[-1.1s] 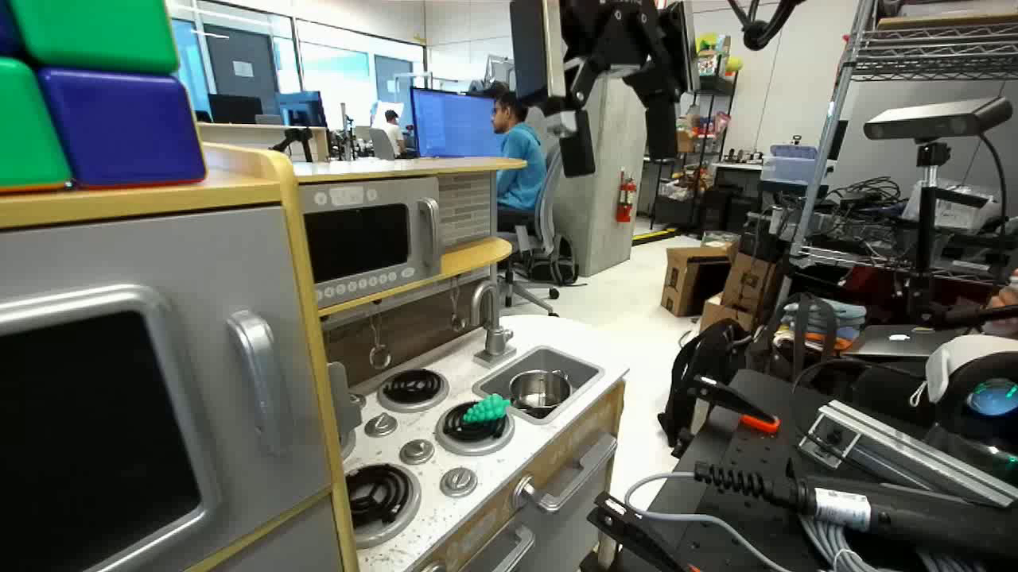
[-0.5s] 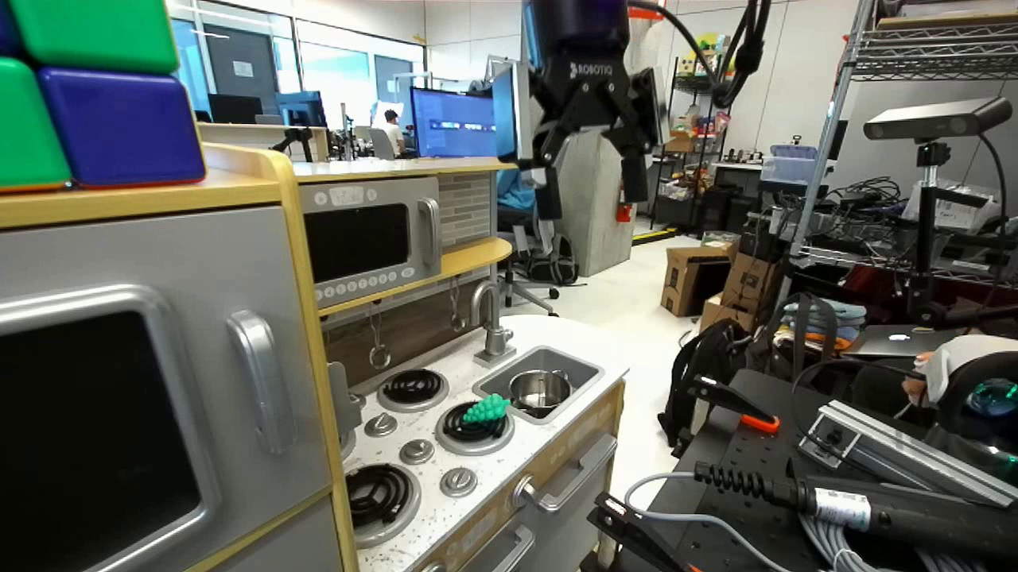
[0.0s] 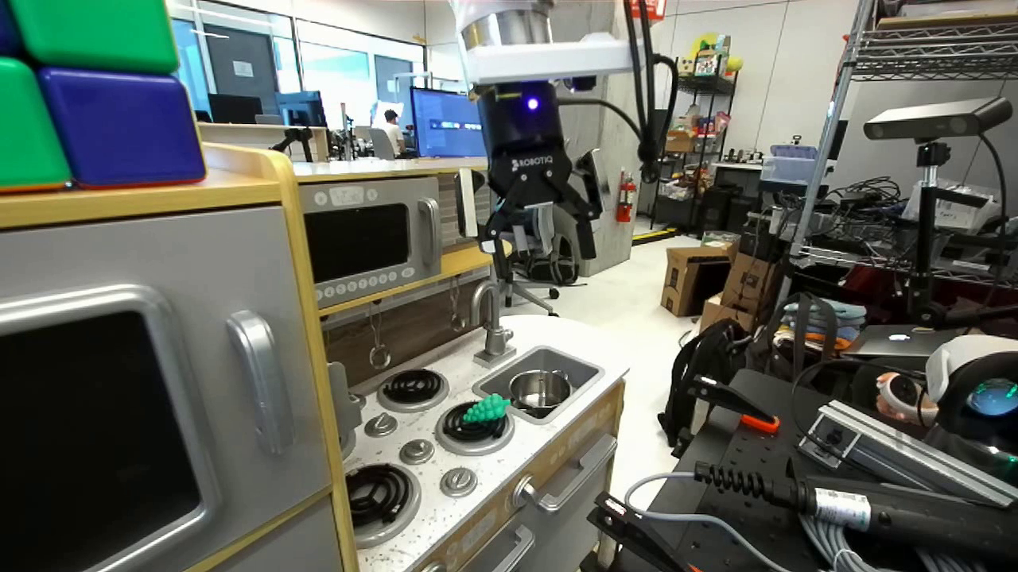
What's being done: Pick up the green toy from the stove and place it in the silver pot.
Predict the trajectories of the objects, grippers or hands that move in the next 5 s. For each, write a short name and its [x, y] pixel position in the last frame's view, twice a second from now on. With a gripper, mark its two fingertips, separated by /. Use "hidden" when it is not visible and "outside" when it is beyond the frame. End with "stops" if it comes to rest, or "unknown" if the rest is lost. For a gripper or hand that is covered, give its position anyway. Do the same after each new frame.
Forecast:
gripper: [586, 259]/[509, 277] [567, 266]/[490, 284] [547, 297]/[480, 304] [538, 285]/[480, 285] [540, 282]/[485, 287] [548, 270]/[511, 285] [541, 270]/[515, 285] [530, 273]/[509, 297] [502, 314]/[484, 346] [515, 348]/[505, 381] [511, 357]/[499, 390]

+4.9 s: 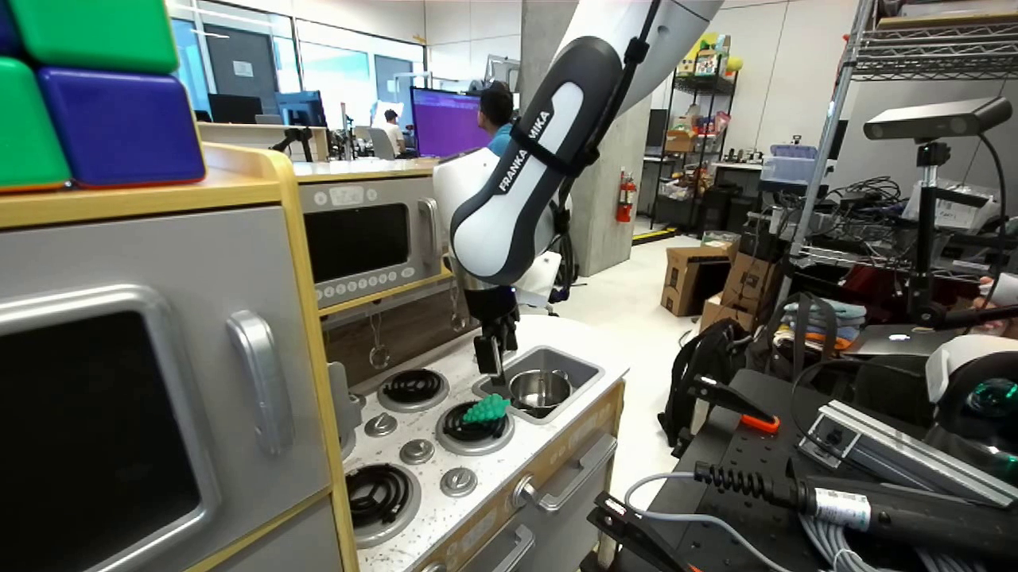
green toy grapes: [487, 410] [487, 410] [487, 410] [487, 410] [492, 404] [510, 383] [549, 344] [559, 349] [559, 359] [553, 355] [551, 373]
gripper: [512, 350]/[501, 383] [513, 383]/[499, 417] [503, 386]/[485, 419] [503, 386]/[482, 419] [497, 404]/[484, 423] [512, 380]/[501, 391] [566, 339]/[555, 347] [565, 348]/[553, 358] [575, 365]/[564, 376] [560, 353]/[549, 364] [559, 348]/[545, 364]

